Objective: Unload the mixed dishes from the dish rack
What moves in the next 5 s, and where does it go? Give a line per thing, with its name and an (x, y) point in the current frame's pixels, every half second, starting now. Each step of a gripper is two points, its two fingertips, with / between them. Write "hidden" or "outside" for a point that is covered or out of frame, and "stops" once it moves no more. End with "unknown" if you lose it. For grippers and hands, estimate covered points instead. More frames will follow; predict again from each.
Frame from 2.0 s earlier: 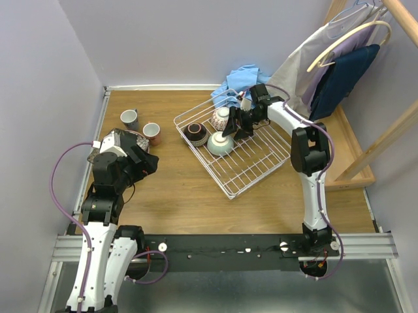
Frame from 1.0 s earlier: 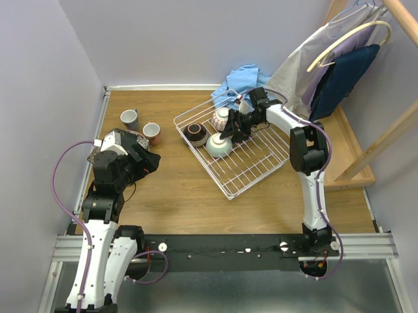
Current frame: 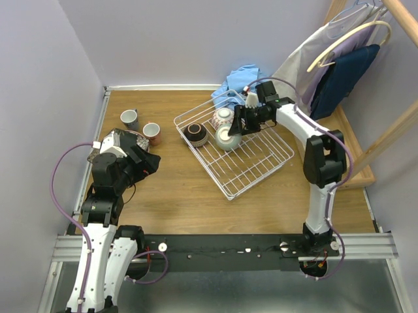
pale green bowl: (228, 137) (227, 132) (219, 142) (217, 150) (216, 151) (212, 154) (211, 155) (211, 154) (212, 152) (207, 147) (189, 139)
robot's left gripper: (141, 165)/(159, 157) (143, 166)/(160, 157) (148, 165)/(165, 156) (157, 146)/(173, 139) (181, 143)/(197, 134) (185, 150)/(201, 139) (193, 156)/(209, 146) (199, 161)/(213, 153) (204, 158)/(206, 157) (202, 147)/(202, 147) (182, 136)/(182, 136)
robot's right gripper: (229, 135)/(240, 135) (228, 137)/(241, 130) (224, 149)/(235, 135) (222, 159)/(231, 143) (219, 158)/(228, 144) (214, 162)/(220, 148) (213, 164)/(218, 150) (213, 162)/(218, 150) (214, 162)/(218, 150) (215, 163)/(222, 147) (215, 168)/(225, 149)

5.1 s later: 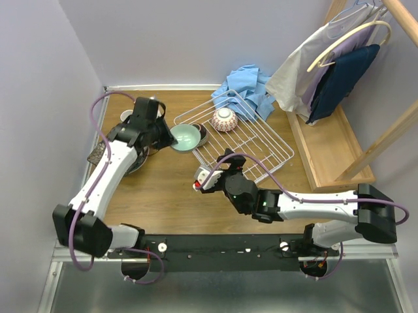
pale green bowl: (185, 138) (166, 170) (165, 175) stops
dark brown bowl with beige interior: (195, 134) (195, 134) (195, 134) (195, 134) (195, 134) (195, 134) (195, 134) (195, 134) (196, 135) (199, 136) (207, 136)
robot's left gripper: (174, 142)/(175, 141) (157, 174)/(157, 174) (156, 179)/(157, 178) (150, 180)/(161, 169) (134, 171)/(149, 158) (123, 181)/(140, 170) (126, 183)/(144, 173) (126, 184)/(145, 174) (127, 185)/(145, 175) (128, 184)/(146, 174) (135, 181)/(153, 170)
robot's right gripper: (214, 169)/(225, 149) (218, 166)/(235, 149) (226, 161)/(247, 147) (222, 155)/(243, 145) (213, 132)/(233, 133) (205, 127)/(219, 137) (198, 129)/(212, 140) (196, 130)/(208, 139) (197, 130)/(207, 138) (199, 130)/(210, 135) (204, 128)/(217, 128)

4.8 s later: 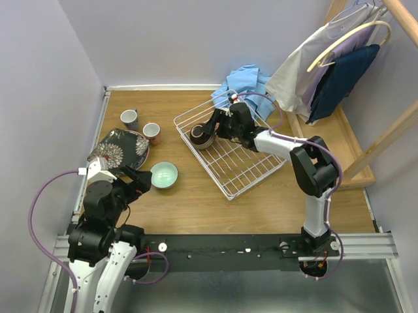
dark brown bowl with beige interior: (202, 136) (214, 136) (219, 144) (213, 156) (208, 159) (203, 163) (200, 168) (199, 171) (197, 172) (182, 157) (170, 162)
robot's left gripper: (132, 182)/(149, 172) (140, 176)/(157, 165) (152, 172)/(168, 161) (160, 167)/(175, 156) (166, 160)/(181, 147) (172, 156)/(186, 143) (179, 170)/(194, 161) (184, 173)/(191, 171) (186, 174)/(186, 174) (174, 159)/(174, 159) (156, 168)/(156, 168)
robot's right gripper: (202, 130)/(214, 133) (211, 128)/(224, 123) (218, 145)/(229, 131) (212, 164)/(218, 147) (202, 170)/(204, 158) (197, 175)/(196, 166) (195, 181)/(193, 173) (194, 185)/(191, 177) (194, 186)/(190, 179) (195, 187)/(195, 173) (200, 187)/(208, 167)

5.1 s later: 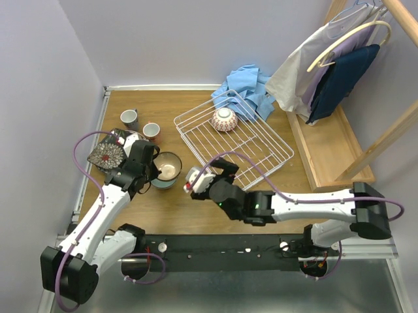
robot's left gripper: (154, 170)/(154, 170) (154, 174)/(154, 174) (150, 175)/(157, 171) (141, 176)/(158, 165) (135, 171)/(154, 161) (134, 172)/(155, 167) stops
robot's right gripper: (206, 178)/(218, 158) (222, 168)/(242, 151) (225, 167)/(244, 151) (226, 161)/(245, 146) (224, 137)/(241, 122) (223, 132)/(232, 113) (221, 134)/(226, 116) (220, 130)/(225, 113) (221, 127)/(224, 114) (219, 130)/(225, 116) (215, 128)/(225, 115)

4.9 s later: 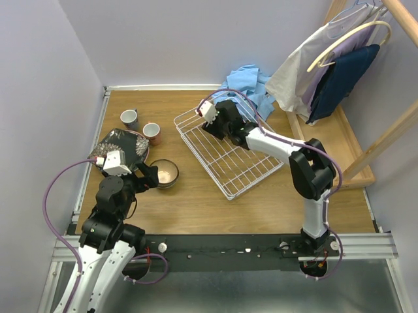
red patterned bowl with blue interior: hidden hidden (223, 127) (213, 136) (205, 143) (198, 148) (178, 154) (167, 165) (164, 170) stops
robot's left gripper: (134, 170)/(155, 166) (145, 166)/(165, 163) (161, 157)/(179, 154) (174, 147)/(190, 145) (188, 145)/(200, 142) (196, 145)/(196, 145) (167, 155)/(167, 155) (154, 172)/(154, 172) (151, 178)/(152, 177) (144, 177)/(162, 168) (126, 166)/(146, 155)
robot's right gripper: (216, 129)/(225, 116) (214, 124)/(228, 115) (218, 126)/(232, 122) (213, 133)/(223, 132) (211, 141)/(216, 141) (210, 143)/(214, 143) (215, 141)/(227, 138) (224, 145)/(240, 139) (229, 148)/(246, 141) (229, 149)/(246, 141) (237, 131)/(257, 127)

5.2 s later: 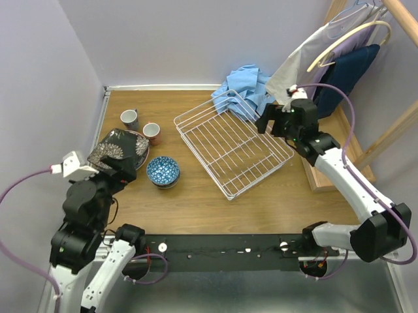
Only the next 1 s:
robot's left gripper: (110, 168)/(130, 157) (80, 189)/(102, 177) (73, 194)/(96, 181)
robot's right gripper: (256, 123)/(276, 124) (304, 133)/(326, 141) (328, 150)/(346, 162)

